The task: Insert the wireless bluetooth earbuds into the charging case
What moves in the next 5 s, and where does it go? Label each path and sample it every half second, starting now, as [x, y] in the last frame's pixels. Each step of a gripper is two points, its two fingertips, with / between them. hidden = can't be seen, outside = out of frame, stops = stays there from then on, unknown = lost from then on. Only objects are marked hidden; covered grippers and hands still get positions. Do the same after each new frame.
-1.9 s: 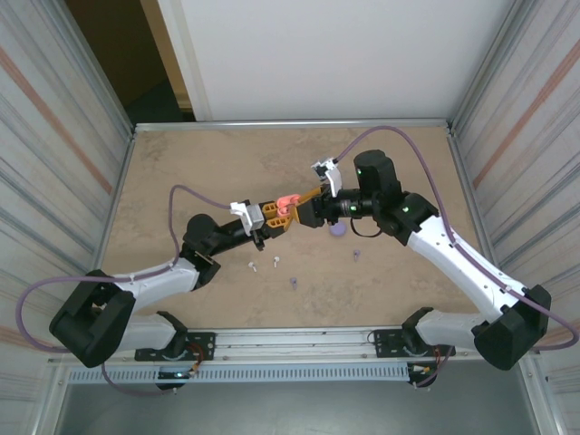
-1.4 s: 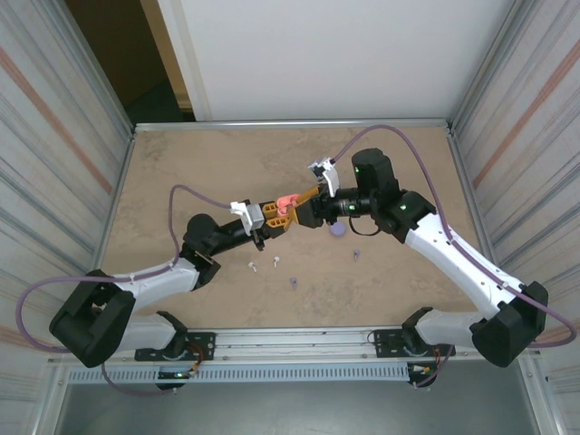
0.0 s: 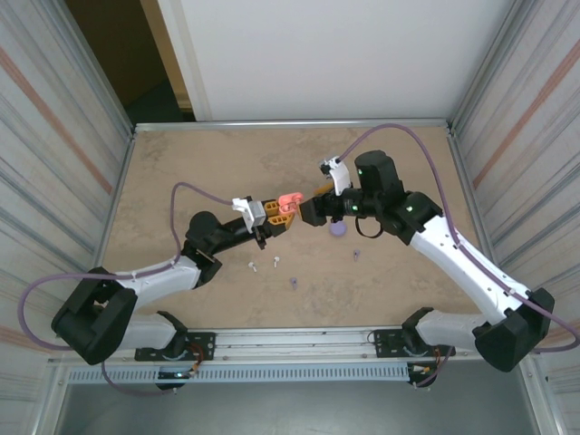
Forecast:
robot's left gripper: [291, 206]/[294, 212] [291, 206]/[294, 212] [290, 205]/[293, 211] [290, 204]/[293, 211] [290, 204]/[293, 210] [290, 203]/[293, 209] [297, 205]/[301, 211] [295, 200]/[300, 206] [299, 202]/[303, 208] stops
robot's right gripper: [299, 205]/[316, 193] [297, 203]/[314, 192] [298, 203]/[314, 193] [299, 204]/[315, 195] [301, 202]/[318, 193] [304, 202]/[320, 193] [308, 194]/[327, 190] [310, 190]/[328, 190] [306, 193]/[321, 190] [301, 202]/[314, 196] [299, 206]/[311, 198]

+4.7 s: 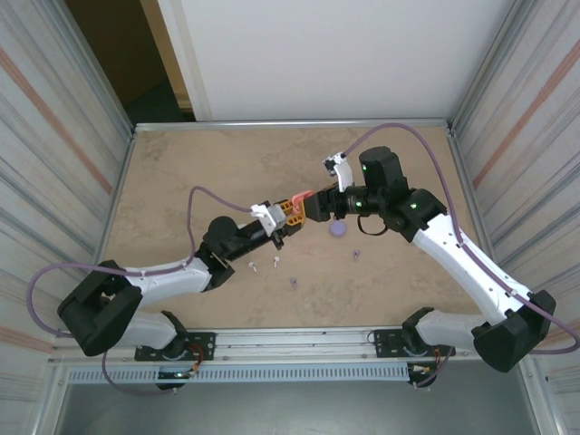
robot's right gripper: [301, 203]/[314, 196] [298, 207]/[310, 198] [297, 209]/[308, 198] [305, 202]/[321, 190] [320, 199]/[337, 190] [314, 199]/[328, 191] [305, 196]/[321, 190] [307, 199]/[324, 193] [311, 199]/[329, 193] [308, 195]/[319, 188] [299, 199]/[307, 191]

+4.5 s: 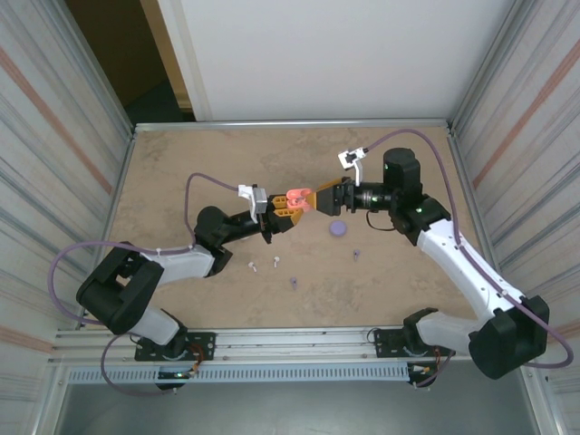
pink charging case: [299, 199] [299, 200] [298, 200] [299, 202] [295, 192] [286, 193] [286, 195] [286, 196] [286, 198] [283, 195] [282, 195]
robot's left gripper: [301, 202]/[302, 208] [301, 202]/[302, 208] [299, 200]/[301, 205] [298, 202]/[301, 206] [292, 193]/[296, 195] [286, 194]/[290, 195] [290, 194]/[295, 195] [288, 197]/[293, 197] [283, 199]/[291, 200] [269, 196]/[279, 197] [256, 183]/[268, 186]
robot's right gripper: [308, 196]/[318, 188] [299, 199]/[307, 191] [304, 202]/[311, 189] [334, 192]/[351, 183] [367, 188]/[389, 189] [379, 189]/[403, 193] [390, 196]/[415, 202] [390, 203]/[416, 209] [389, 205]/[415, 212] [383, 204]/[406, 212] [365, 206]/[389, 211]

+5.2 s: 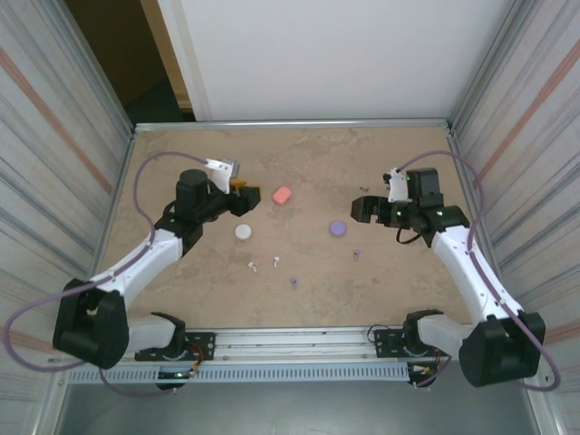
purple round charging case: [337, 228] [337, 228] [337, 228] [337, 228] [342, 230] [346, 232] hidden hidden hidden [323, 210] hidden
robot's left gripper: [246, 182]/[260, 187] [226, 187]/[245, 194] [219, 194]/[240, 201] [217, 195]/[239, 202] [217, 195]/[239, 203] [219, 197]/[241, 204] [221, 194]/[243, 201] [222, 193]/[243, 201] [233, 193]/[252, 203] [247, 192]/[261, 202] [286, 206]/[297, 217]
robot's right gripper: [354, 208]/[380, 211] [340, 208]/[367, 212] [332, 208]/[356, 210] [334, 216]/[357, 217] [337, 223]/[359, 223] [342, 231]/[364, 232] [346, 232]/[366, 234] [347, 228]/[361, 228] [325, 210]/[338, 203] [317, 220]/[326, 204] [312, 220]/[320, 204]

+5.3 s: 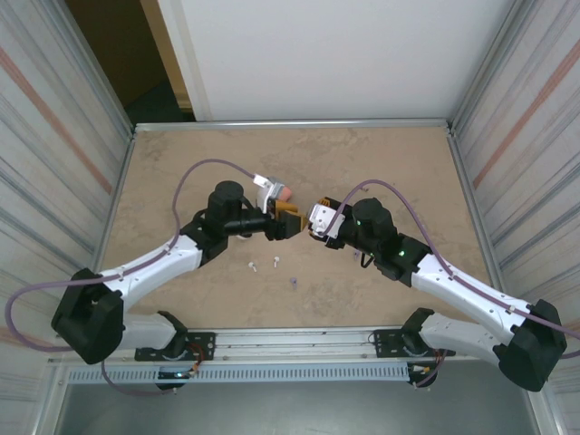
purple round charging case: hidden hidden hidden [291, 210] [288, 213] [286, 216] stops
robot's left gripper: [298, 209]/[308, 218] [309, 212]/[316, 218] [313, 215]/[316, 218] [290, 210]/[293, 214] [284, 214]/[287, 219] [283, 216]/[285, 222] [282, 217]/[284, 223] [282, 214]/[286, 229] [284, 213]/[289, 229] [286, 218]/[288, 225] [286, 219]/[288, 225]
robot's right gripper: [312, 220]/[320, 204] [312, 220]/[319, 204] [311, 224]/[322, 200] [326, 228]/[343, 204] [318, 236]/[322, 211] [297, 223]/[296, 200] [292, 219]/[291, 206] [291, 219]/[290, 211] [290, 220]/[289, 211] [289, 221]/[288, 211] [288, 224]/[288, 202]

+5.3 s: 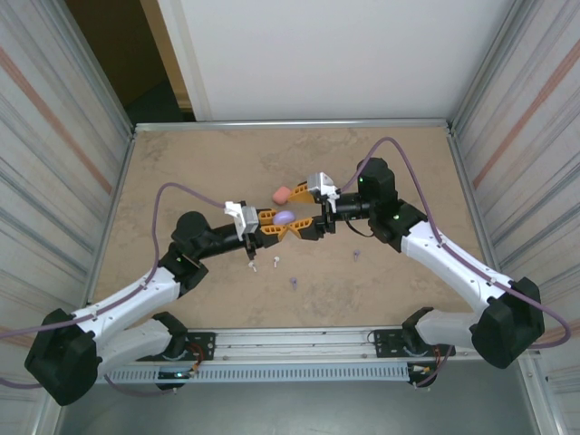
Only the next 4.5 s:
purple round charging case: [283, 218] [284, 217] [285, 217] [280, 212] [273, 211] [267, 213] stops
robot's left gripper: [286, 218]/[288, 224] [286, 217]/[289, 223] [288, 220]/[290, 226] [283, 215]/[286, 221] [273, 214]/[276, 220] [267, 217]/[270, 223] stops
robot's right gripper: [288, 222]/[289, 198] [288, 214]/[290, 190] [290, 199]/[294, 175] [306, 207]/[318, 170] [325, 195]/[349, 169] [326, 207]/[345, 199] [308, 247]/[322, 246] [297, 271]/[307, 270] [289, 276]/[299, 275] [290, 278]/[299, 277]

